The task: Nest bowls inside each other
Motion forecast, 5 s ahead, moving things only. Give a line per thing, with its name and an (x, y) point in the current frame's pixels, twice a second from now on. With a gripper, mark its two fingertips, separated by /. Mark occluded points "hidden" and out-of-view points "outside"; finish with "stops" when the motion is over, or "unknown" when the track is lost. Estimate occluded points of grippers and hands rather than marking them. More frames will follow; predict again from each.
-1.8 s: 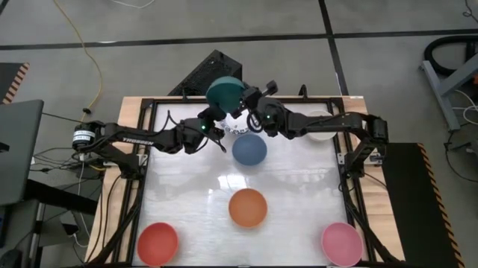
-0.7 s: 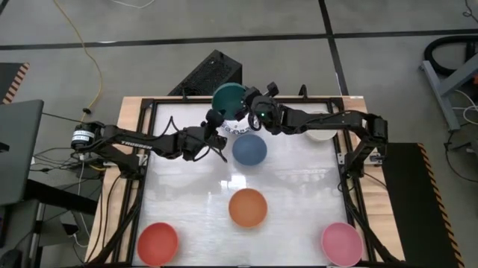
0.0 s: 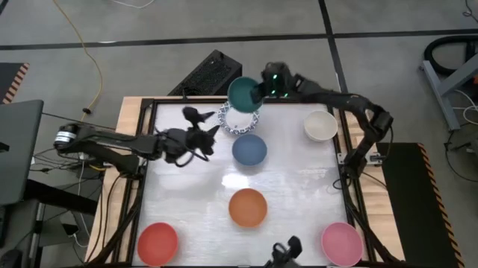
teal bowl: (245, 95) (243, 104) (241, 108) (241, 111) stops
robot's left gripper: (214, 111)/(219, 122) (199, 118)/(204, 130) (201, 120)/(204, 132) (200, 121)/(204, 133) (200, 121)/(203, 133) (198, 120)/(202, 132) (197, 122)/(200, 134) (188, 140)/(189, 152) (179, 176)/(175, 190) (169, 206)/(164, 220) (167, 216)/(162, 230)
robot's right gripper: (254, 87)/(254, 87) (252, 97)/(252, 97) (249, 102)/(249, 102) (251, 104)/(251, 104) (249, 105)/(252, 104) (248, 102)/(253, 99) (251, 91)/(256, 87) (277, 120)/(281, 116) (281, 159)/(284, 152) (277, 173)/(280, 165) (273, 172)/(276, 165)

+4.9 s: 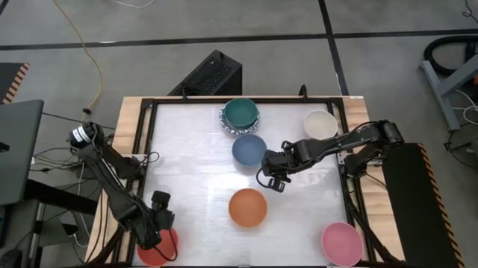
red bowl: (158, 243) (158, 243) (163, 233) (172, 216) (192, 173) (202, 141) (205, 127) (225, 133) (226, 111) (228, 109) (219, 90)
robot's left gripper: (167, 214)/(162, 228) (167, 220)/(163, 230) (166, 224)/(166, 225) (177, 199)/(177, 199) (194, 154)/(194, 154) (191, 129)/(191, 129) (187, 111)/(187, 111) (220, 115)/(220, 115) (216, 97)/(216, 97) (222, 95)/(222, 95) (207, 84)/(207, 84)
robot's right gripper: (273, 173)/(276, 165) (272, 173)/(274, 165) (270, 170)/(273, 163) (264, 155)/(269, 149) (256, 146)/(261, 140) (238, 138)/(243, 130) (236, 143)/(241, 135) (241, 141)/(246, 134) (252, 135)/(259, 129) (245, 124)/(252, 118) (238, 117)/(246, 111)

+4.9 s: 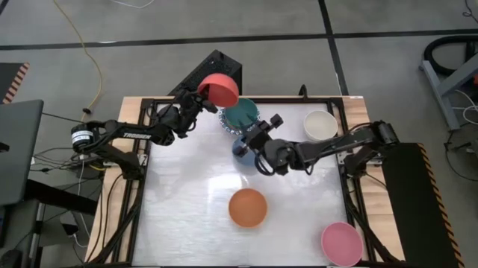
red bowl: (219, 90) (220, 92) (221, 94) (223, 95) (227, 99) (232, 104) (242, 101) (245, 99) (242, 100) stops
robot's left gripper: (208, 84)/(208, 84) (206, 84)/(206, 84) (208, 86)/(208, 86) (211, 87)/(211, 87) (214, 92)/(222, 97) (213, 92)/(224, 100) (204, 86)/(216, 95) (203, 98)/(211, 110) (202, 108)/(209, 119) (201, 112)/(207, 124) (200, 113)/(207, 124)
robot's right gripper: (240, 121)/(247, 115) (231, 106)/(239, 101) (235, 95)/(243, 91) (240, 92)/(241, 91) (241, 94)/(241, 94) (246, 91)/(246, 91) (251, 91)/(251, 91) (256, 92)/(256, 92) (253, 96)/(253, 96) (250, 98)/(250, 98) (254, 99)/(254, 99)

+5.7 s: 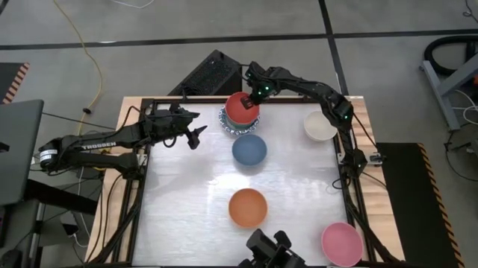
robot's left gripper: (200, 114)/(207, 125) (199, 116)/(206, 128) (200, 116)/(206, 127) (200, 115)/(207, 126) (200, 120)/(206, 130) (199, 122)/(206, 132) (199, 122)/(206, 132) (198, 127)/(204, 137) (200, 134)/(205, 144) (210, 150)/(210, 162) (211, 157)/(211, 169)
robot's right gripper: (253, 104)/(254, 103) (248, 110)/(252, 108) (248, 109)/(253, 107) (249, 107)/(253, 104) (251, 99)/(254, 98) (249, 102)/(250, 102) (250, 102)/(250, 102) (289, 109)/(290, 108) (299, 118)/(305, 112) (288, 131)/(293, 126) (285, 135)/(291, 129)

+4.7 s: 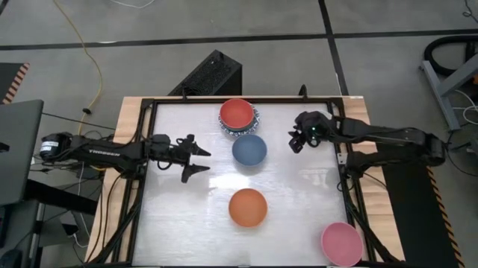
white bowl: (320, 126) (320, 126) (320, 126) (320, 126) (320, 126) (321, 125) (317, 121) (311, 115) (273, 95) (253, 95) (240, 100)
robot's left gripper: (211, 155)/(210, 167) (211, 156)/(211, 168) (208, 146)/(208, 160) (187, 128)/(189, 142) (187, 131)/(188, 144) stops
robot's right gripper: (288, 132)/(293, 126) (274, 137)/(278, 131) (272, 134)/(275, 127) (295, 125)/(300, 119) (304, 124)/(310, 120) (304, 129)/(310, 124) (307, 130)/(308, 129) (298, 126)/(298, 126) (262, 111)/(262, 111) (249, 115)/(249, 114) (240, 118)/(240, 118)

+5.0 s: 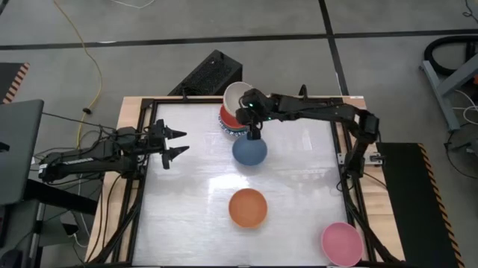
white bowl: (240, 100) (240, 103) (239, 107) (239, 110) stops
robot's left gripper: (187, 134)/(189, 146) (187, 135)/(189, 147) (187, 135)/(189, 147) (187, 135)/(189, 147) (187, 135)/(189, 148) (187, 137)/(189, 148) (188, 143)/(189, 155) stops
robot's right gripper: (240, 118)/(240, 118) (237, 121)/(237, 121) (238, 124)/(238, 124) (238, 121)/(238, 118) (237, 123)/(238, 114) (235, 128)/(235, 120) (252, 161)/(254, 153) (264, 170)/(270, 162) (240, 182)/(240, 172) (242, 171)/(244, 162) (247, 167)/(249, 158)

